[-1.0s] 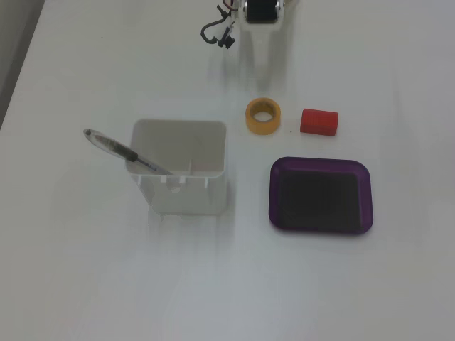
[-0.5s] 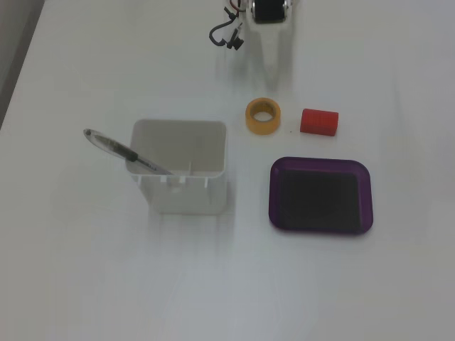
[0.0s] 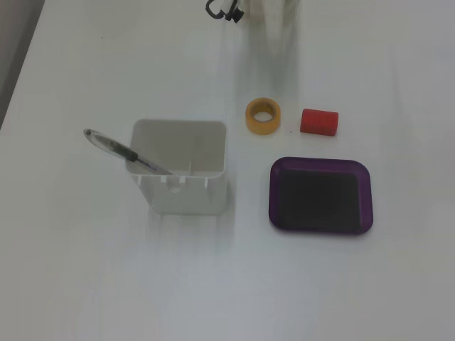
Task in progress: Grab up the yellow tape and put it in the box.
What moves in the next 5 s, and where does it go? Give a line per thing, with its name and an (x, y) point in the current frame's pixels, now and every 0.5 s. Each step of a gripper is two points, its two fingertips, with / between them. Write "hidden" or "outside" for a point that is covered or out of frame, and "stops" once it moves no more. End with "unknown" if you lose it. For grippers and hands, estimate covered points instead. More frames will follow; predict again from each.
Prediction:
yellow tape roll: (263, 116) (263, 116) (263, 116) (263, 116) (265, 115) (264, 106) (286, 85) (345, 69) (368, 142) (359, 187) (341, 190)
gripper: (276, 56)/(276, 56) (275, 68)/(276, 79) (273, 78)/(275, 97) (272, 86)/(273, 103) (261, 86)/(261, 104) (261, 86)/(261, 93) (287, 69)/(288, 70) (348, 45)/(348, 46) (372, 122)/(372, 122) (361, 166)/(361, 166) (347, 169)/(347, 169)

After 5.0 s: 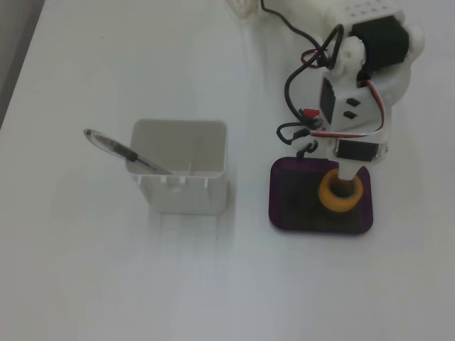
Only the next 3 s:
gripper: (347, 169)/(347, 169) (351, 164)/(351, 164) (354, 155)/(356, 174) (337, 51)/(340, 67) (286, 9)/(284, 18) (257, 32)/(254, 35) (256, 66)/(252, 73)

